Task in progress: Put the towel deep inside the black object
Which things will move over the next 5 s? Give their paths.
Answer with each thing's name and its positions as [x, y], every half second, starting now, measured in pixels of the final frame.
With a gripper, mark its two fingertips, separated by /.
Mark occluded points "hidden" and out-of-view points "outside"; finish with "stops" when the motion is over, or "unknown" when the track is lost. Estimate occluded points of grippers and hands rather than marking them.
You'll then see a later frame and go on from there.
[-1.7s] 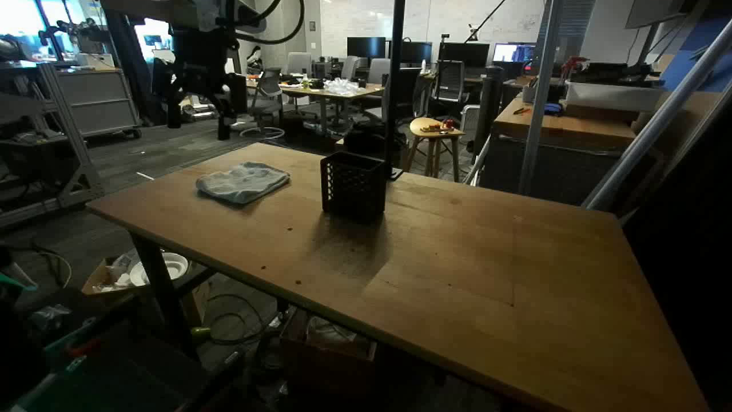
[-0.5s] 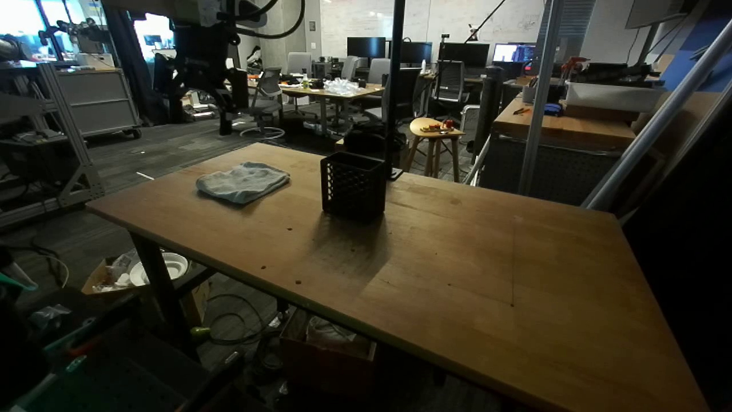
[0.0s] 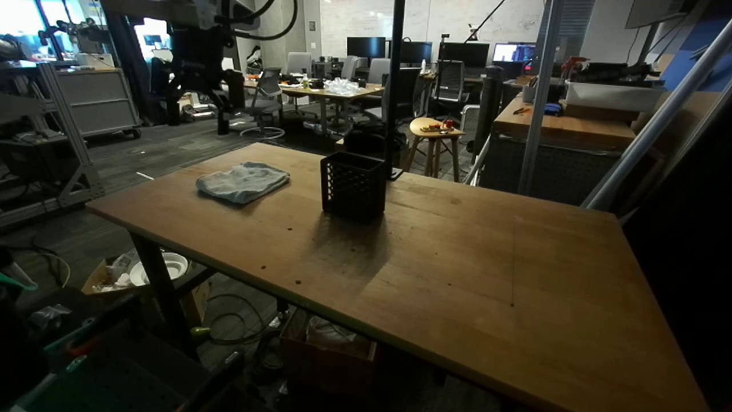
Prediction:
light blue towel: [242, 182] [242, 182] [242, 182] [242, 182] [242, 182] [242, 182] [242, 183] [244, 183] [254, 172] [278, 142] [294, 130]
gripper: [223, 136]/[176, 128] [224, 117]/[181, 119] [240, 109]/[204, 115] [257, 126]/[224, 132] [260, 152]/[228, 158] [258, 174]/[227, 178] [257, 184]/[228, 186] [247, 185]/[235, 186] [257, 170]/[252, 170] [282, 130]/[277, 131] [302, 123]/[296, 124]

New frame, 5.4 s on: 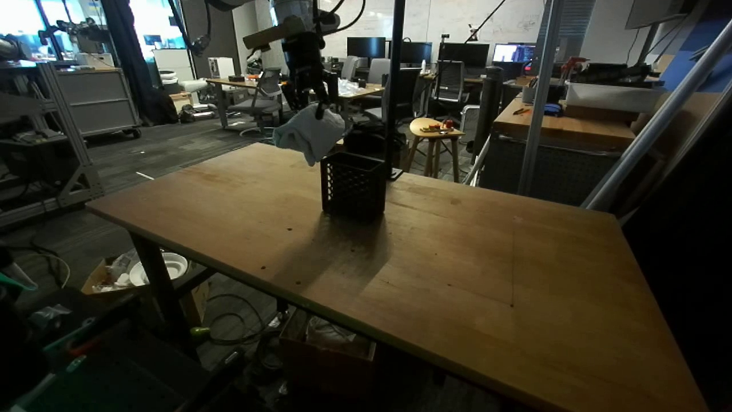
light blue towel: [310, 132] [336, 136] [343, 143] [348, 150] [352, 155] [349, 152] [345, 160] [345, 163] [344, 165] [342, 167] [324, 160]
black perforated basket: [353, 187] [353, 187] [353, 187] [353, 187] [353, 187] [353, 187] [352, 188] [351, 187] [350, 186] [348, 185] [328, 182]
gripper: [323, 125]/[317, 126] [348, 128]/[343, 129] [367, 138]/[362, 138] [365, 152]/[359, 152] [361, 156]/[356, 156] [356, 150]/[350, 150] [346, 159]/[341, 160] [345, 168]/[340, 168] [343, 178]/[337, 177] [338, 178]/[332, 177] [328, 168]/[312, 166]

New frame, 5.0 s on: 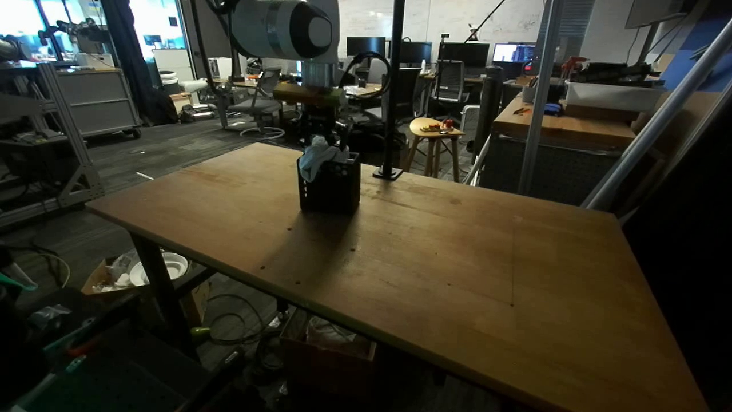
gripper: [328, 168]/[312, 166] [322, 134]/[287, 136] [313, 128]/[288, 131] [299, 135]/[295, 135] [296, 146]/[296, 146] [306, 157]/[305, 157] [320, 162]/[320, 162] [324, 174]/[324, 174] [323, 175]/[322, 175] [317, 165]/[317, 165] [315, 144]/[314, 144]

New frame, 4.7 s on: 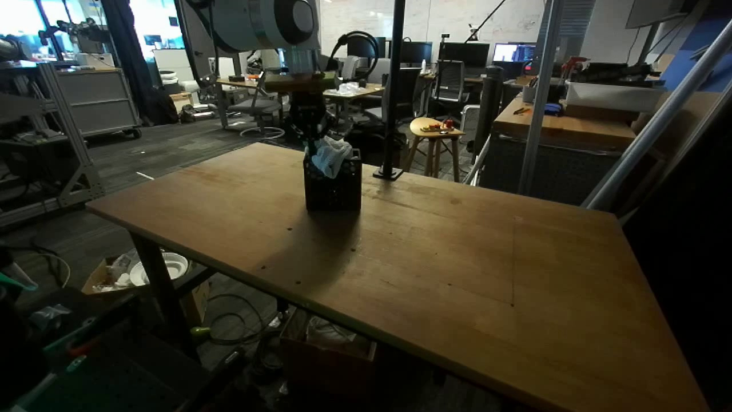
light blue towel: [331, 161] [330, 161] [329, 161] [330, 166] [330, 179] [329, 182] [322, 177] [317, 172] stops
black perforated basket: [333, 180] [333, 180] [333, 180] [333, 180] [329, 179] [329, 179] [322, 176] stops
gripper: [315, 157]/[314, 157] [318, 142]/[318, 142] [327, 147]/[327, 147] [329, 163]/[329, 163] [329, 186]/[329, 186] [328, 189]/[328, 189] [321, 186]/[321, 186] [308, 163]/[307, 163] [305, 138]/[305, 138] [315, 124]/[315, 124] [324, 135]/[323, 135]

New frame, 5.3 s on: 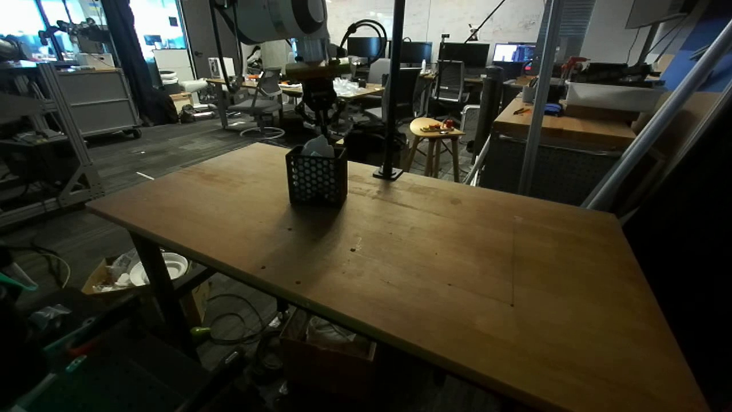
gripper: [327, 141]/[327, 141] [331, 148]/[331, 148] [330, 149]/[330, 149] [325, 151]/[325, 151] [319, 158]/[319, 158] [314, 171]/[314, 171] [316, 185]/[315, 185] [313, 186]/[313, 186] [315, 182]/[314, 182] [306, 162]/[305, 162] [293, 163]/[293, 163]

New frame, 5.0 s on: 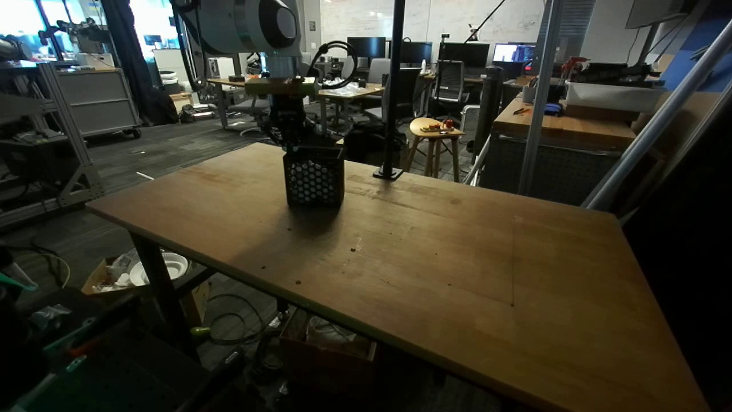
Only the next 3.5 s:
gripper: [293, 163]/[293, 163] [297, 168]/[297, 168] [312, 176]/[311, 176] [316, 183]/[316, 183] [320, 185]/[320, 185] [319, 188]/[318, 188] [319, 187]/[318, 187] [321, 159]/[320, 159]

